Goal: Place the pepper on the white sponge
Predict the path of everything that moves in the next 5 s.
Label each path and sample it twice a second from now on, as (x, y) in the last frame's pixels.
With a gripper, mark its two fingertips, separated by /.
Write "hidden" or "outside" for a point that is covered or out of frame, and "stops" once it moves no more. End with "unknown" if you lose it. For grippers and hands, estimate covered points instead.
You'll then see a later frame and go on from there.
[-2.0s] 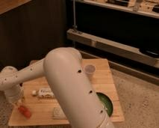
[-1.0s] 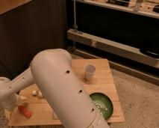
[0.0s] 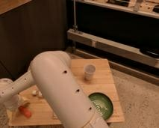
red pepper: (25, 112) (24, 111) (24, 110) (24, 110) (23, 109) (23, 108) (23, 108) (24, 105) (25, 109) stops
robot's right gripper: (25, 105)/(9, 123) (25, 105)/(9, 123) (23, 109)/(14, 119) (19, 113)/(18, 114) (19, 113)/(18, 114) (17, 110)/(16, 111) (20, 105)/(11, 115) (22, 101)/(10, 113) (23, 101)/(15, 109) (20, 104)/(15, 110) (22, 101)/(10, 118)

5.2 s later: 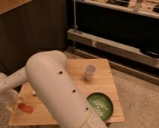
red pepper: (25, 108) (25, 108) (25, 108) (26, 108) (26, 108) (25, 105) (25, 101) (29, 98) (36, 98) (45, 99) (51, 101)
robot's right gripper: (22, 101)/(9, 120) (25, 100)/(12, 119) (25, 104)/(17, 117) (23, 110)/(21, 112) (23, 110)/(22, 111) (22, 109)/(22, 110) (16, 101)/(15, 102) (20, 98)/(19, 99) (31, 100)/(30, 101) (40, 101)/(39, 102) (47, 102)/(46, 103)

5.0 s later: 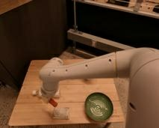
red pepper: (51, 101) (52, 102) (54, 103) (55, 103) (56, 104) (57, 105) (59, 106) (61, 107) (60, 108) (59, 111) (59, 113)
robot's right gripper: (47, 102)/(46, 103) (49, 102)/(49, 103) (51, 104)/(51, 105) (52, 105)/(52, 106) (54, 107)/(54, 108) (55, 107)/(54, 108) (56, 107)/(55, 108) (59, 108)/(59, 109) (58, 109)/(58, 110) (57, 113)/(57, 113) (58, 113)/(57, 115)

